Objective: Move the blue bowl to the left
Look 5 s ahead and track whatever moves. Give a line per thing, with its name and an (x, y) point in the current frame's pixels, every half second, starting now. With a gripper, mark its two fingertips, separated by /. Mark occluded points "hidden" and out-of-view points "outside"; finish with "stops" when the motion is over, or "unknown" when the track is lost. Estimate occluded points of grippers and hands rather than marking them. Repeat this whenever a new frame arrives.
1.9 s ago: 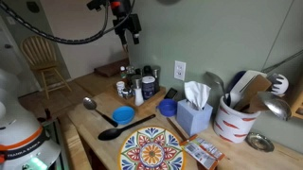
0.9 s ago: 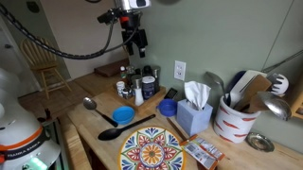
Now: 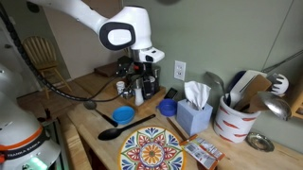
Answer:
dark blue bowl: (168, 108) (168, 108) (168, 108) (168, 108) (168, 108) (168, 108) (169, 108) (170, 108) (164, 103) (153, 101) (137, 99)
gripper: (149, 98)/(146, 89) (149, 107)/(150, 97) (150, 107)/(152, 97) (154, 110)/(159, 99) (156, 114)/(162, 104) (161, 115)/(166, 108) (165, 114)/(166, 112) (166, 113)/(166, 112) (169, 107)/(169, 107) (153, 108)/(153, 107) (139, 109)/(139, 108)

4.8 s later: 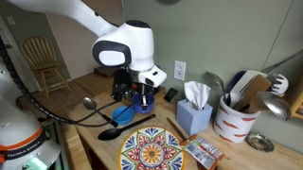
dark blue bowl: (143, 103) (128, 94) (115, 86) (110, 86) (100, 88) (100, 89) (101, 92) (106, 98) (109, 102) (110, 104) (111, 106)
gripper: (145, 110)/(145, 109) (130, 103)/(130, 102) (123, 88)/(122, 88) (118, 88)/(118, 88) (110, 88)/(109, 88) (110, 88)/(109, 88) (111, 89)/(110, 89) (116, 94)/(115, 94) (119, 98)/(119, 98) (120, 100)/(119, 101) (123, 99)/(117, 101)

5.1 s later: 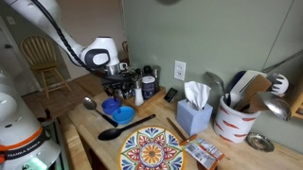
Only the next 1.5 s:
gripper: (125, 98)/(116, 101) (126, 94)/(111, 97) (125, 92)/(108, 91) (117, 93)/(103, 87)

